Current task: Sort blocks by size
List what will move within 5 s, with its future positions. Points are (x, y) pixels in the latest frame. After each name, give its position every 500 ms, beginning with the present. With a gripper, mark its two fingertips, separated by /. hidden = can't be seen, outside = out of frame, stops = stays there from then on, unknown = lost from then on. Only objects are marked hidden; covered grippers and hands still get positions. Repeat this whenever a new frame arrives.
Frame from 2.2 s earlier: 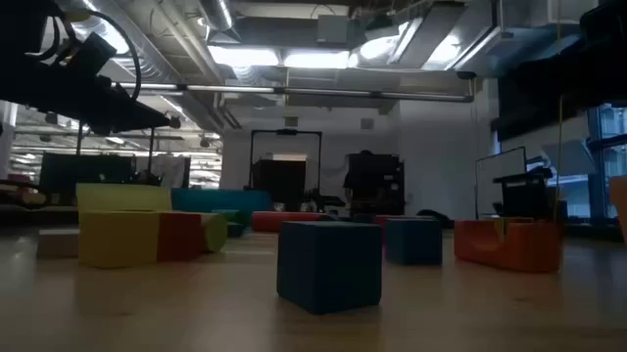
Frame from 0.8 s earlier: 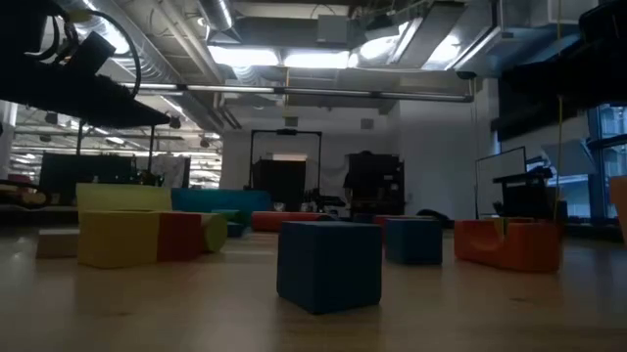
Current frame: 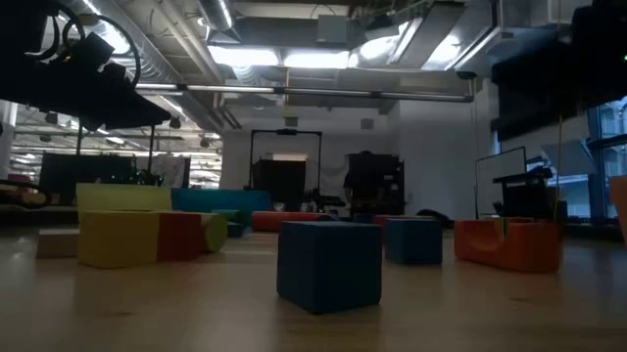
orange arch block: (529, 237) (529, 237) (529, 237) (529, 237) (529, 237) (529, 237) (529, 237) (529, 237) (529, 237) (514, 207) (555, 173)
robot's right gripper: (496, 59)/(496, 70) (509, 36)/(518, 59) (503, 38)/(517, 58) (505, 120)/(532, 130) (511, 182)/(541, 183) (510, 210)/(539, 207) (510, 227)/(537, 221) (507, 233)/(533, 228) (514, 238)/(530, 235) (481, 213)/(493, 218) (538, 167)/(542, 180)

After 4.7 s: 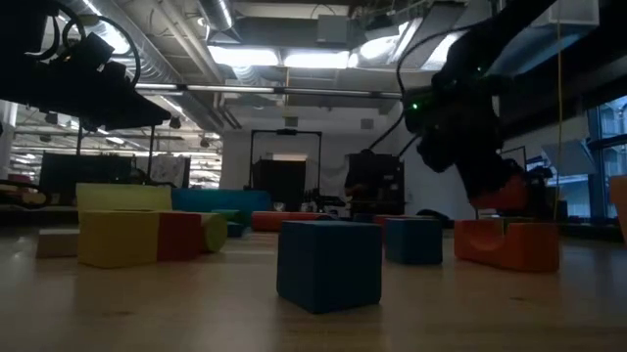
orange arch block: (507, 196) (586, 158) hidden hidden hidden hidden hidden hidden hidden hidden hidden
yellow block: hidden hidden hidden hidden hidden hidden hidden hidden (239, 100) (252, 68) (265, 37)
robot's left gripper: (162, 121)/(169, 117) (162, 121)/(169, 117) (167, 115)/(173, 107) (179, 92)/(177, 82) (194, 145)/(181, 139) (171, 194)/(150, 195) (154, 233)/(129, 240) (180, 197)/(168, 198) (251, 106)/(248, 101) (286, 71)/(286, 61) (294, 37)/(295, 25)
robot's right gripper: (478, 188)/(490, 199) (574, 153)/(570, 169) outside outside outside (541, 107)/(526, 107) (419, 82)/(417, 86) (398, 92)/(400, 95) (400, 87)/(400, 95) (346, 31)/(350, 44) outside/(318, 6)

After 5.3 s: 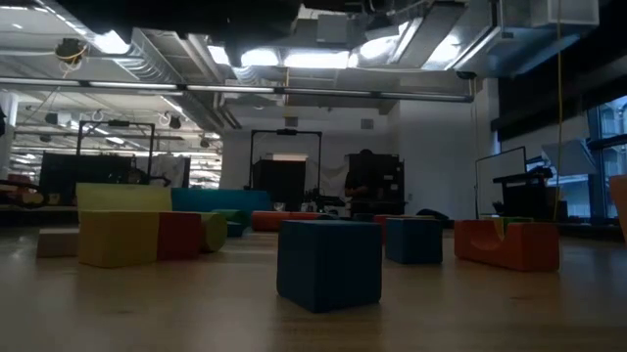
yellow block: (272, 18) (266, 13) (267, 13) (287, 20) (381, 51) (591, 49) hidden hidden hidden hidden hidden
robot's left gripper: (295, 26)/(295, 13) (295, 9)/outside (294, 8)/outside (292, 30)/(290, 11) (250, 100)/(245, 89) (244, 119)/(241, 111) (240, 125)/(234, 122) (196, 162)/(179, 160) (154, 207)/(122, 207) (146, 240)/(117, 241) (201, 198)/(195, 197)
robot's right gripper: outside outside outside outside (389, 50)/(389, 55) outside/(624, 50) outside outside outside (498, 63)/(492, 71) (438, 103)/(431, 102)

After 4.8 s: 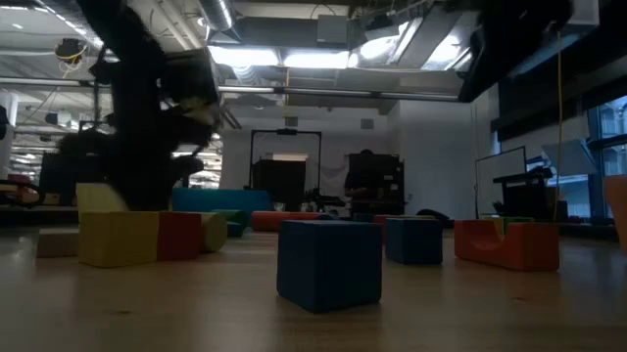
flat dark block: hidden (256, 154) (230, 159) hidden hidden hidden hidden hidden hidden hidden hidden
flat dark green block: hidden hidden hidden hidden hidden hidden hidden hidden hidden (192, 205) (203, 191)
robot's left gripper: (164, 223)/(154, 224) (265, 155)/(266, 155) (235, 157)/(239, 159) (231, 155)/(239, 159) (195, 151)/(191, 147) (165, 192)/(154, 191) (156, 219)/(143, 220) (178, 215)/(167, 218) (170, 228)/(157, 232) (171, 228)/(167, 229) (246, 166)/(245, 164)
robot's right gripper: (463, 95)/(459, 96) (396, 98)/(394, 95) (387, 120)/(386, 119) (398, 140)/(394, 137) (409, 142)/(402, 142) (408, 141)/(401, 141) (408, 141)/(401, 141) (408, 141)/(401, 141) (408, 141)/(401, 141) (409, 134)/(400, 137) (411, 166)/(400, 168)

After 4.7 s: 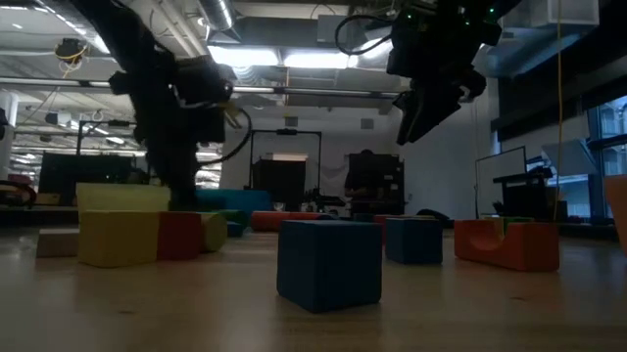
flat dark green block: (192, 205) (210, 181) (228, 157) (227, 160) hidden hidden hidden hidden hidden hidden hidden
plain wooden block: (415, 229) (415, 229) (415, 229) (415, 229) (415, 229) (415, 229) (430, 204) (460, 154) hidden hidden hidden
robot's left gripper: (197, 208)/(195, 206) (253, 156)/(254, 155) (225, 161)/(229, 162) (220, 174)/(228, 175) (219, 175)/(229, 177) (219, 175)/(229, 177) (222, 174)/(231, 176) (274, 146)/(278, 146) (287, 142)/(286, 141) (258, 168)/(252, 168) (241, 178)/(232, 179)
robot's right gripper: (409, 135)/(400, 139) (414, 179)/(400, 180) (422, 201)/(405, 201) (424, 209)/(406, 208) (430, 210)/(412, 210) (435, 230)/(415, 229) (444, 215)/(430, 215) (503, 140)/(487, 147) outside outside outside

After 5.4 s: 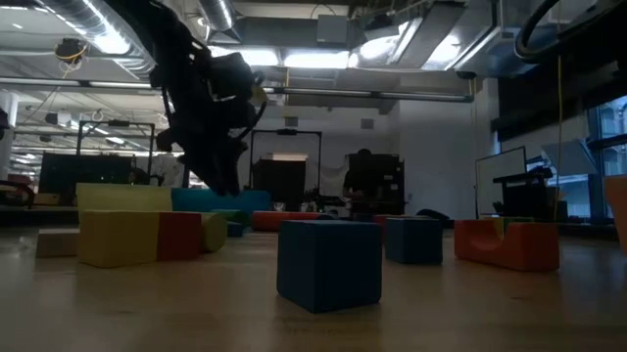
green block: (229, 219) (229, 219) (229, 219) (229, 219) (230, 187) (202, 149) (151, 155) (136, 177) hidden hidden hidden
red cylinder block: (303, 222) (303, 222) (303, 222) (303, 222) (303, 222) (303, 222) (303, 222) (301, 218) (297, 208) (293, 198) (268, 163)
robot's left gripper: (234, 197)/(222, 198) (238, 197)/(227, 198) (236, 198)/(223, 200) (228, 226)/(216, 229) (232, 207)/(227, 208) (203, 143)/(204, 145) (143, 150)/(150, 154) (133, 160)/(147, 167) (173, 164)/(185, 165) (238, 140)/(240, 138) (256, 126)/(253, 126)
robot's right gripper: outside outside outside (576, 109)/(564, 109) (426, 115)/(421, 114) (343, 117)/(349, 120) (302, 167)/(311, 165) (309, 193)/(316, 191) (311, 220)/(316, 216) (305, 207)/(310, 205) (267, 155)/(271, 157)

